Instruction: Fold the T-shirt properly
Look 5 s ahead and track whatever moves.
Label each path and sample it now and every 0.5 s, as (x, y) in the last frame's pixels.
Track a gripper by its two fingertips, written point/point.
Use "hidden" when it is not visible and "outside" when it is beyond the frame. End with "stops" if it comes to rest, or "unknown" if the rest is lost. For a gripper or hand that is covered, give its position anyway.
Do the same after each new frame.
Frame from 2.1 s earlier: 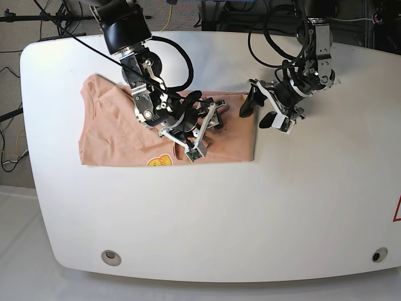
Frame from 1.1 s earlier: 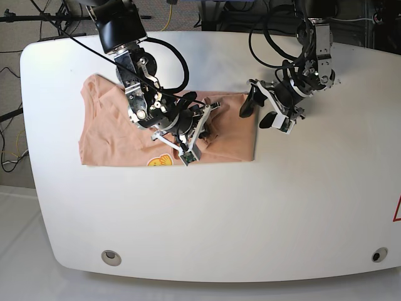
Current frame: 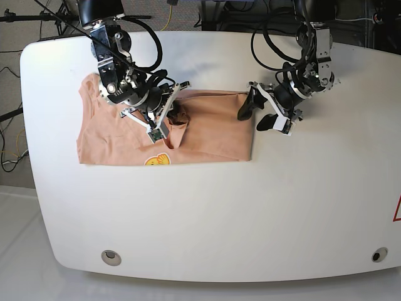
robot's left gripper: (261, 127)/(244, 118) (261, 127)/(244, 119) (261, 128)/(245, 119) (262, 127)/(246, 119) (262, 127)/(246, 119) (262, 127)/(246, 119) (262, 128)/(246, 120) (272, 154)/(254, 142) (253, 154)/(235, 141) (252, 141)/(236, 131) (256, 137)/(241, 128)
robot's right gripper: (174, 113)/(173, 113) (163, 119)/(162, 120) (175, 123)/(155, 129) (191, 139)/(173, 144) (227, 134)/(210, 140) (203, 133)/(186, 139) (160, 137)/(142, 139) (141, 153)/(122, 155) (111, 149)/(94, 147) (82, 138)/(66, 132) (84, 120)/(71, 113)

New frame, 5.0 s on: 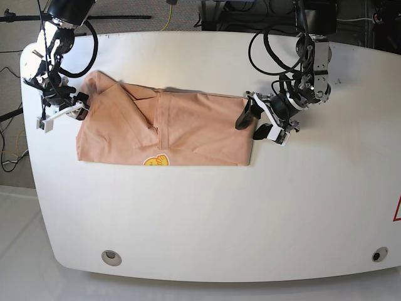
peach T-shirt: (162, 126) (162, 126) (166, 127) (170, 127) (173, 129) (179, 131) (193, 135) (206, 137) (212, 137) (215, 136) (218, 135)
robot's right gripper: (84, 120)/(71, 113) (95, 120)/(82, 115) (125, 125)/(111, 123) (124, 125)/(122, 124) (116, 129)/(113, 129) (139, 136)/(136, 137) (165, 139)/(162, 140) (194, 138)/(191, 140) (209, 135)/(206, 136) (226, 123)/(217, 128) (231, 126)/(214, 136)

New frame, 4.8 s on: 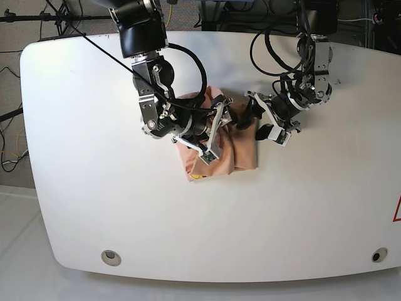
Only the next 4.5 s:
peach T-shirt: (217, 135) (219, 134) (220, 134) (219, 134) (219, 133) (221, 130) stops
robot's left gripper: (256, 137)/(242, 128) (259, 140)/(244, 131) (287, 152)/(271, 145) (314, 155)/(297, 150) (314, 150)/(298, 145) (314, 151)/(297, 146) (315, 156)/(298, 151) (308, 149)/(291, 142) (312, 155)/(294, 148) (313, 156)/(295, 148)
robot's right gripper: (234, 122)/(215, 133) (233, 132)/(216, 143) (240, 132)/(222, 143) (249, 128)/(231, 141) (262, 120)/(246, 135) (251, 136)/(233, 150) (243, 140)/(224, 152) (252, 145)/(234, 156) (229, 155)/(210, 166) (210, 156)/(191, 165)

